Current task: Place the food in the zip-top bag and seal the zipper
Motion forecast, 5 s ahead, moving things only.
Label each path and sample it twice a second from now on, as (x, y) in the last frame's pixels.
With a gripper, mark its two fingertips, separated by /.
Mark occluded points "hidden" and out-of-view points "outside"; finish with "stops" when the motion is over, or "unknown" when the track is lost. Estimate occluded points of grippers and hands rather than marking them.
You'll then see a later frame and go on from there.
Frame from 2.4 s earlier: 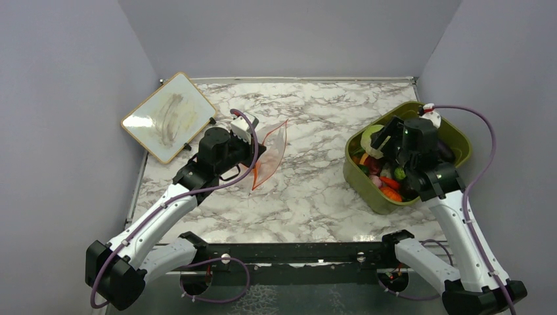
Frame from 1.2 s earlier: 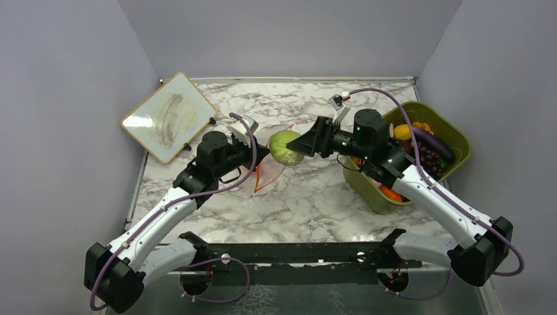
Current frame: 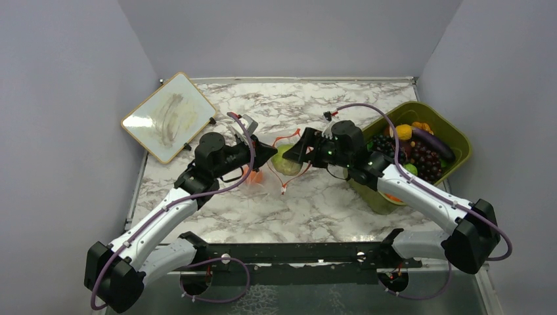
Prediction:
pale green cabbage: (286, 160) (281, 164) (274, 167) (267, 171) (266, 169) (265, 166) (264, 169) stops
small orange fruit: (252, 176) (251, 174) (250, 173) (248, 171) (250, 165) (252, 158) (246, 167) hidden hidden hidden hidden
robot's left gripper: (277, 149)/(277, 149) (277, 149)/(277, 149) (275, 149)/(275, 149) (273, 148)/(273, 148) (269, 137)/(269, 137) (259, 139)/(259, 139) (268, 151)/(268, 151) (268, 152)/(268, 152) (267, 153)/(267, 153) (270, 155)/(270, 155) (271, 157)/(271, 157)
robot's right gripper: (284, 155)/(300, 159) (283, 156)/(300, 160) (284, 155)/(300, 159) (290, 154)/(302, 155) (293, 156)/(294, 156) (289, 150)/(290, 150) (294, 152)/(302, 151) (307, 138)/(325, 138) (343, 133)/(362, 136) (376, 130)/(396, 132) (399, 115)/(408, 117)

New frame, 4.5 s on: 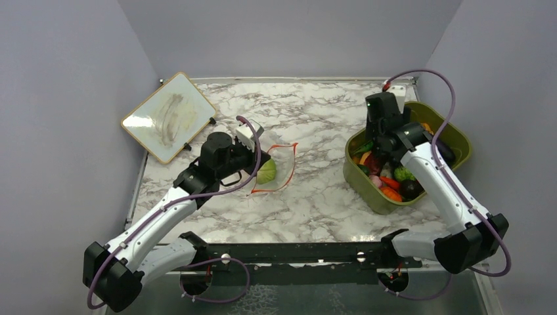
brown mushroom: hidden (392, 131) (392, 131) hidden hidden hidden hidden (388, 123) (368, 124) (322, 149) (288, 168)
robot's right gripper: (377, 130)/(397, 132) (398, 115)/(408, 117) (394, 126)/(400, 127) (386, 128)/(394, 129) (387, 130)/(394, 131) (389, 130)/(393, 131) (394, 124)/(399, 125) (391, 118)/(396, 120) (369, 120)/(373, 120) (320, 148)/(323, 147) (285, 172)/(287, 170)

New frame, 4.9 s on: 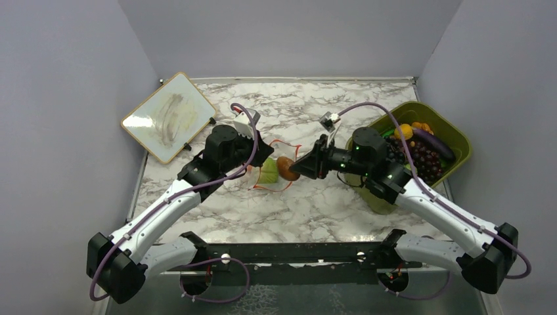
brown mushroom: (289, 169) (283, 165) (276, 161) (272, 157) stops
robot's right gripper: (291, 167)/(293, 165) (282, 165)/(285, 162) (275, 163)/(277, 159) (267, 161)/(271, 150) (276, 165)/(282, 147) (289, 141)/(303, 132) (323, 140)/(338, 141) (371, 131)/(383, 139) (386, 130)/(398, 152) (386, 133)/(391, 158) (390, 137)/(389, 160)

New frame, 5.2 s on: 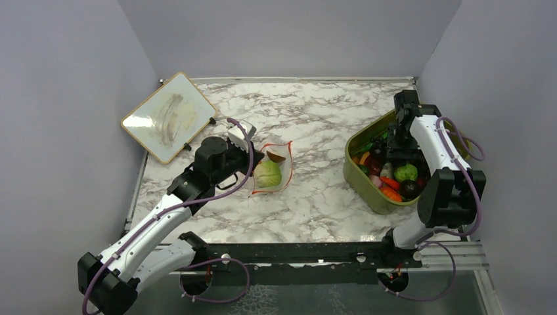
clear zip-top bag with orange zipper: (270, 166) (271, 166) (270, 167) (270, 168) (269, 160) (267, 152) (265, 150) (266, 157) (267, 160) stops
pale green cabbage: (267, 174) (267, 175) (266, 175) (266, 176) (264, 171) (262, 166) (259, 161) (262, 164) (264, 168) stops
brown mushroom: (275, 156) (275, 157) (275, 158) (275, 159) (273, 154) (270, 149) (267, 145) (269, 149) (270, 151) hidden hidden
black grape bunch: (389, 149) (392, 148) (396, 145) (402, 141) (375, 133) (343, 126) (308, 144) (283, 165) (275, 165) (271, 161) (267, 161)
small orange fruit: hidden (256, 165) (256, 165) (257, 164) (254, 161) (250, 156) (246, 152) hidden (248, 163) stops
robot's left gripper: (264, 154)/(264, 154) (263, 153)/(263, 153) (262, 153)/(262, 153) (263, 152)/(263, 152) (268, 135)/(268, 135) (262, 129)/(262, 129) (262, 132)/(262, 132) (266, 142)/(266, 142) (266, 146)/(266, 146) (267, 149)/(267, 149) (267, 151)/(267, 151)
robot's right gripper: (390, 139)/(389, 157) (389, 146)/(389, 153) (398, 139)/(398, 144) (405, 130)/(406, 134) (393, 103)/(395, 105) (343, 118)/(344, 118) (303, 149)/(304, 149) (280, 165)/(281, 164) (273, 163)/(275, 163) (265, 156)/(267, 155) (261, 153)/(264, 153)

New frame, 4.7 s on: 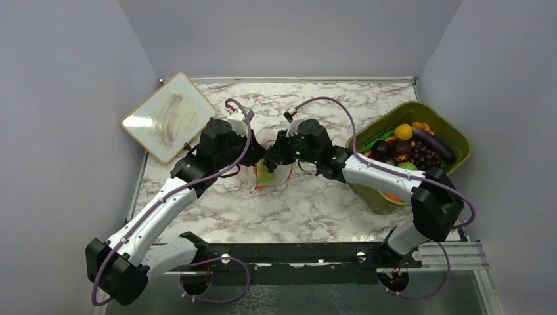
robot's right gripper: (265, 154)/(267, 154) (259, 155)/(264, 153) (265, 156)/(275, 152) (287, 150)/(299, 145) (331, 137)/(343, 136) (369, 131)/(380, 133) (379, 139)/(393, 143) (374, 142)/(393, 149) (372, 148)/(391, 154) (374, 148)/(389, 153) (377, 140)/(393, 146)

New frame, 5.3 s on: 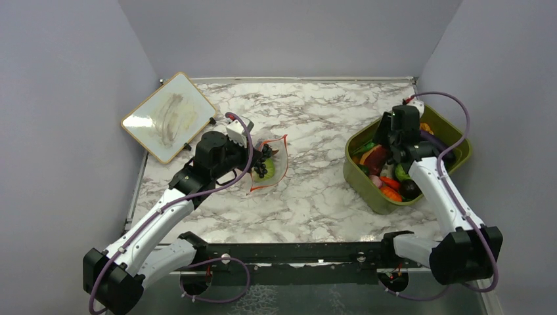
dark round plum: (385, 136) (378, 123) (348, 129) (307, 145) (279, 159) (272, 163) (277, 165) (278, 168) (276, 172) stops
robot's right gripper: (379, 135)/(395, 141) (372, 123)/(388, 127) (338, 132)/(353, 134) (301, 147)/(313, 145) (271, 168)/(284, 164) (268, 169)/(281, 165) (275, 167)/(290, 164) (273, 166)/(291, 163) (275, 162)/(292, 159) (287, 161)/(297, 159) (289, 166)/(290, 165)

